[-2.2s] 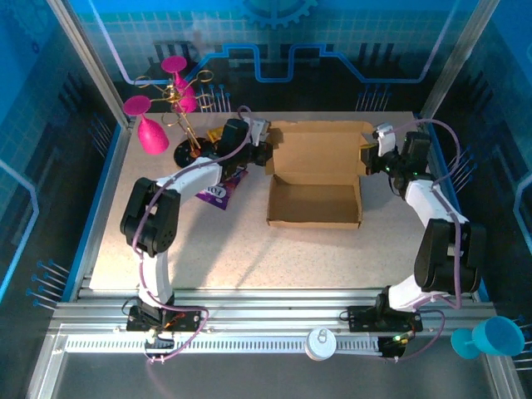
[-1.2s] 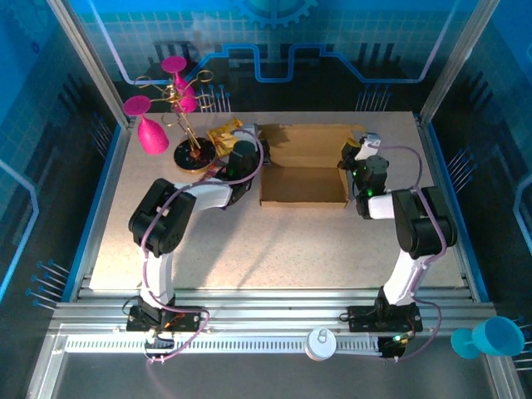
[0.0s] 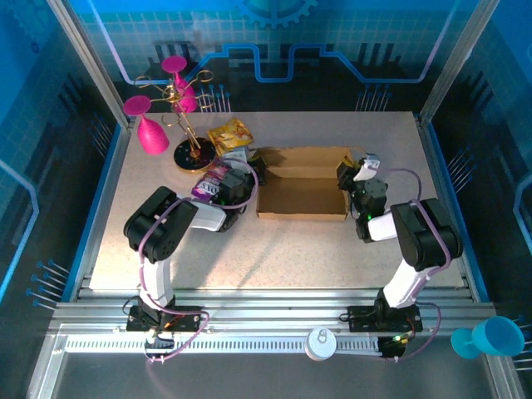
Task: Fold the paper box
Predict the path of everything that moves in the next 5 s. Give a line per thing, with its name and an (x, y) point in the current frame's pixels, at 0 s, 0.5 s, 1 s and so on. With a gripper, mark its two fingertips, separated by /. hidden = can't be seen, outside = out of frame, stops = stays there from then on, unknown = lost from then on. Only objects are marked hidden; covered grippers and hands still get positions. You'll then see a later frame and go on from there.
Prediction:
brown cardboard box: (303, 182) (306, 187) (309, 188) (312, 186) (314, 184) (316, 182) (317, 180) (315, 180) (310, 185) stops
robot's left gripper: (260, 157)/(261, 157) (264, 161)/(264, 161) (266, 163)/(267, 163) (267, 162)/(267, 162) (269, 161)/(270, 161) (271, 160)/(271, 160) (273, 159)/(273, 159) (271, 159)/(272, 159) (264, 169)/(277, 168) (262, 184)/(279, 180) (257, 196)/(270, 187)
robot's right gripper: (343, 160)/(348, 161) (340, 165)/(352, 167) (341, 167)/(357, 172) (342, 172)/(359, 179) (350, 181)/(364, 189) (387, 135)/(397, 150) (359, 139)/(364, 156) (354, 149)/(357, 166) (354, 153)/(358, 167) (351, 166)/(356, 179) (352, 167)/(356, 178)

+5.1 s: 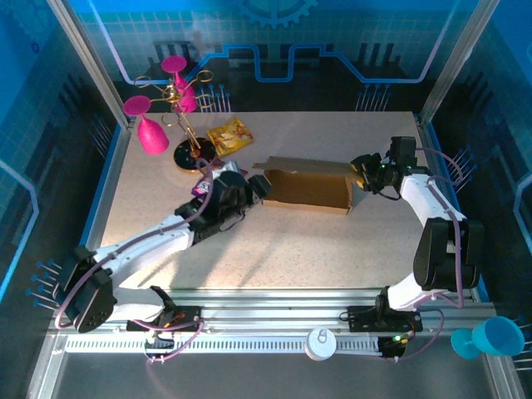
brown cardboard box: (307, 185) (307, 185) (307, 185) (308, 188) (306, 191) (305, 192) (305, 194) (305, 195) (303, 193) stops
robot's left gripper: (254, 192)/(266, 183) (247, 157)/(259, 144) (256, 175)/(269, 164) (256, 200)/(268, 193) (251, 201)/(265, 193) (247, 183)/(261, 175) (254, 187)/(268, 180) (258, 192)/(267, 188) (263, 192)/(264, 192) (259, 194)/(259, 194) (256, 195)/(256, 195)
robot's right gripper: (352, 167)/(356, 178) (351, 168)/(356, 179) (350, 173)/(355, 183) (349, 190)/(357, 200) (357, 194)/(368, 204) (345, 181)/(358, 190) (343, 192)/(351, 196) (347, 187)/(359, 194) (345, 182)/(356, 193) (339, 176)/(347, 186) (332, 178)/(340, 188)

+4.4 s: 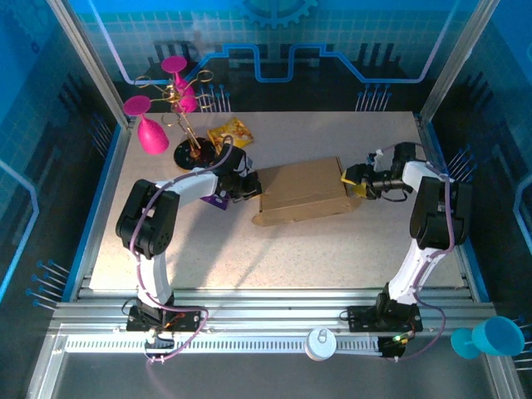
brown cardboard box: (303, 192) (300, 194) (298, 195) (297, 196) (297, 195) (293, 195) (294, 182) (296, 171) (294, 169) (294, 180) (293, 183)
robot's left gripper: (260, 194)/(260, 194) (257, 195)/(257, 195) (255, 195)/(255, 195) (253, 194)/(253, 194) (253, 194)/(253, 194) (250, 193)/(251, 192) (230, 172)/(240, 161) (226, 177)/(235, 160) (227, 178)/(237, 157) (234, 184)/(241, 162) (244, 190)/(250, 171)
robot's right gripper: (342, 179)/(351, 190) (333, 178)/(341, 188) (337, 185)/(347, 195) (329, 186)/(339, 197) (331, 186)/(341, 197) (320, 193)/(326, 203) (321, 186)/(324, 196) (328, 175)/(328, 187) (330, 176)/(330, 189) (328, 184)/(329, 198) (327, 189)/(327, 202)

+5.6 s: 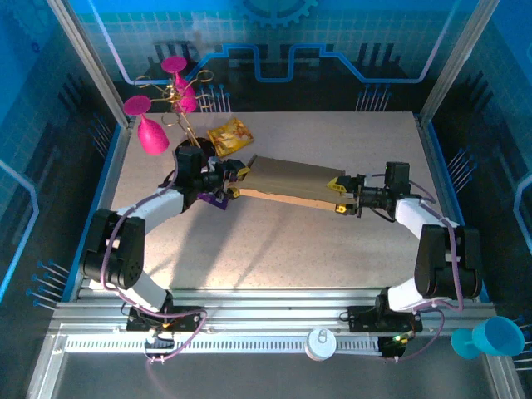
brown cardboard box: (293, 183) (288, 186) (281, 205) (272, 202) (266, 199) (264, 198) (263, 197) (262, 196) (261, 196) (260, 195) (256, 196)
robot's left gripper: (246, 185)/(249, 171) (241, 196)/(242, 181) (232, 215)/(234, 201) (225, 221)/(225, 207) (220, 219)/(219, 205) (218, 218)/(218, 205) (218, 218)/(218, 205) (218, 218)/(217, 205) (218, 217)/(217, 204) (218, 216)/(217, 203) (218, 220)/(216, 194)
robot's right gripper: (327, 187)/(327, 200) (327, 176)/(332, 196) (332, 177)/(342, 196) (334, 191)/(350, 183) (329, 176)/(338, 164) (315, 178)/(319, 168) (315, 173)/(315, 172) (311, 172)/(311, 172) (309, 174)/(309, 174) (309, 181)/(309, 181) (303, 180)/(303, 179)

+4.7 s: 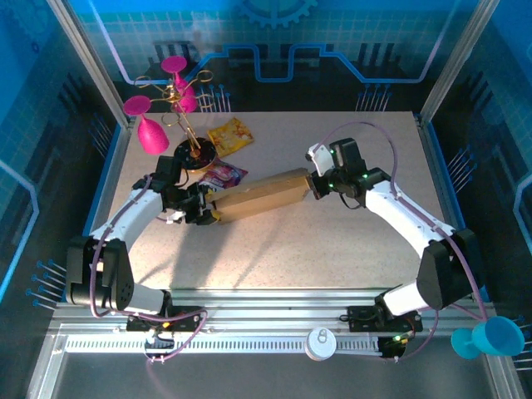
robot's left gripper: (219, 216)/(217, 201) (215, 223)/(214, 193) (214, 225)/(212, 195) (199, 215)/(199, 184) (182, 189)/(195, 182) (191, 186)/(209, 192) (195, 184)/(208, 189) (199, 186)/(205, 188) (203, 185)/(204, 185) (206, 183)/(207, 183) (208, 186)/(208, 186)
robot's right gripper: (308, 180)/(309, 180) (304, 179)/(304, 179) (301, 175)/(301, 175) (299, 170)/(299, 170) stops

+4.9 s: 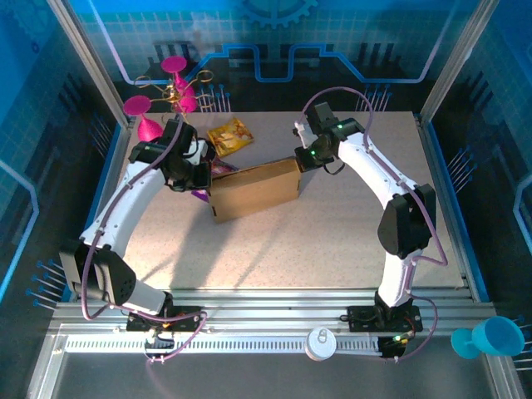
robot's left gripper: (208, 185)/(208, 185) (209, 189)/(210, 189) (210, 191)/(210, 191) (205, 199)/(215, 194) (204, 198)/(210, 181) (212, 205)/(212, 186) (213, 201)/(212, 189) (211, 198)/(211, 192) stops
robot's right gripper: (300, 166)/(301, 166) (300, 166)/(300, 166) (300, 166)/(300, 166) (300, 166)/(300, 166) (300, 166)/(300, 165) (300, 165)/(300, 165) (300, 165)/(300, 165) (297, 168)/(306, 165) (301, 152)/(313, 155) (292, 156)/(302, 162) (298, 161)/(299, 163)

